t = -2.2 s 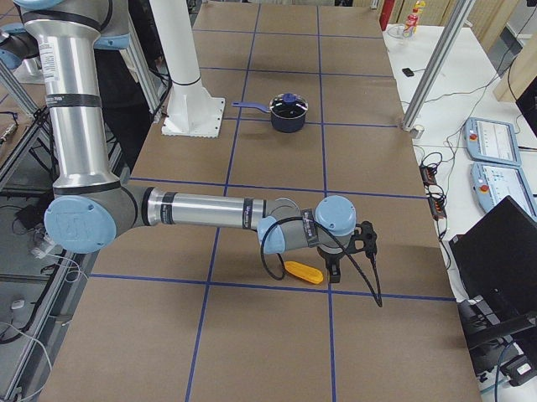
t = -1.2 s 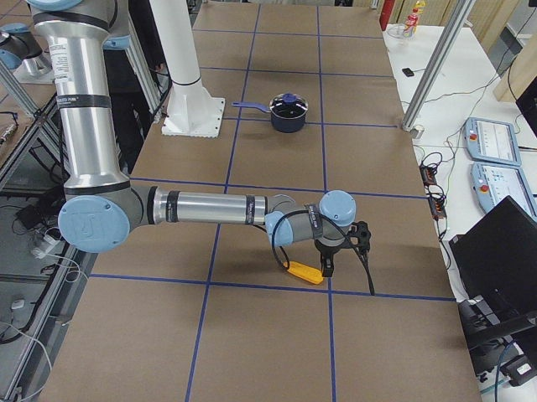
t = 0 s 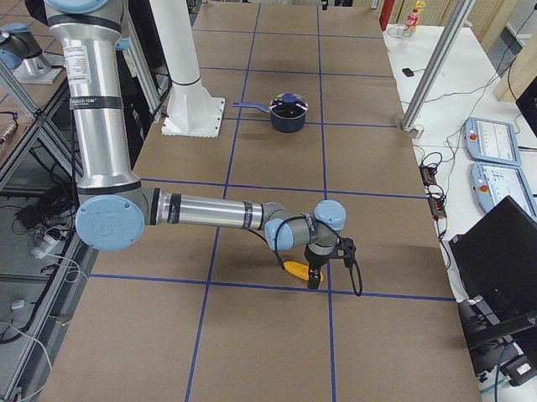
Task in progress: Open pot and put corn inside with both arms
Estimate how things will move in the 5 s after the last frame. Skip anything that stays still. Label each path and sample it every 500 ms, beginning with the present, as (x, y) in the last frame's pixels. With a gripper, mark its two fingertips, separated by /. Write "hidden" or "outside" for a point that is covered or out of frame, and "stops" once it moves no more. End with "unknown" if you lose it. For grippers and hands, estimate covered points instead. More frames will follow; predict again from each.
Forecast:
yellow corn cob: (304, 272) (304, 272) (304, 272) (304, 271) (305, 268) (306, 264) (313, 253) (323, 239) (333, 224) (337, 218) (338, 216)
robot's left gripper: (324, 8)/(323, 12) (323, 25)/(323, 30) (315, 44)/(316, 50) (310, 53)/(311, 59) (310, 59)/(310, 66) (310, 66)/(310, 73) (303, 77)/(303, 85) (294, 89)/(293, 98) (292, 96)/(291, 106) stops
robot's right gripper: (310, 262)/(310, 286) (312, 257)/(312, 281) (310, 261)/(310, 285) (310, 263)/(310, 285) (312, 261)/(311, 276) (314, 260)/(313, 271) (327, 244)/(327, 256) (341, 221)/(340, 233) (344, 215)/(344, 227) (345, 213)/(345, 224) (346, 211)/(345, 223)

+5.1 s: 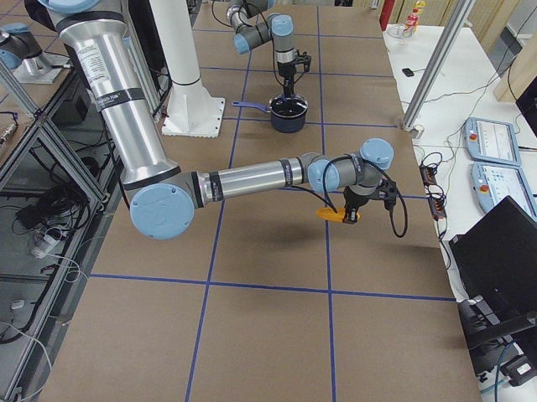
yellow corn cob: (338, 215) (336, 185) (334, 155) (319, 135) (302, 116) (287, 106) (284, 102) (283, 100) (285, 103) (286, 106) (287, 109)
glass lid with blue knob: (289, 104) (294, 83) (300, 63) (302, 54) (305, 46) (302, 44) (297, 45) (293, 46) stops
robot's left gripper: (291, 97)/(290, 104) (295, 74)/(292, 81) (303, 55)/(299, 61) (310, 43)/(306, 49) (311, 38)/(306, 43) (304, 39)/(299, 44) (299, 39)/(294, 44) (296, 40)/(291, 45) stops
robot's right gripper: (347, 210)/(346, 221) (349, 184)/(347, 194) (344, 153)/(340, 163) (330, 131)/(326, 140) (309, 114)/(306, 121) (293, 104)/(290, 111) (288, 99)/(286, 106) (289, 98)/(287, 105) (292, 100)/(290, 107) stops

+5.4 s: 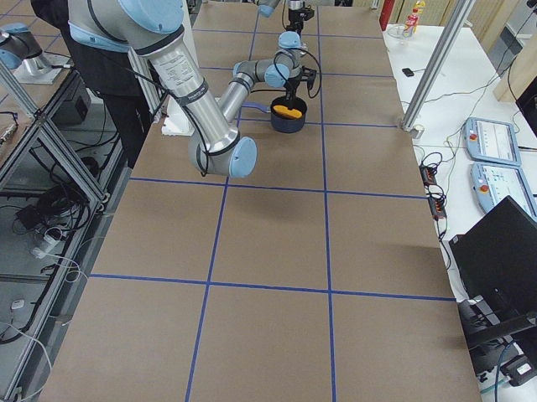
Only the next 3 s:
robot's left gripper: (297, 40)/(289, 46) (296, 39)/(288, 44) (300, 29)/(293, 33) (304, 21)/(296, 25) (304, 11)/(297, 15) stops
robot's right gripper: (293, 101)/(290, 109) (298, 94)/(294, 109) (325, 116)/(324, 133) (340, 155)/(343, 176) (334, 207)/(340, 231) (328, 234)/(332, 261) (330, 237)/(333, 267)

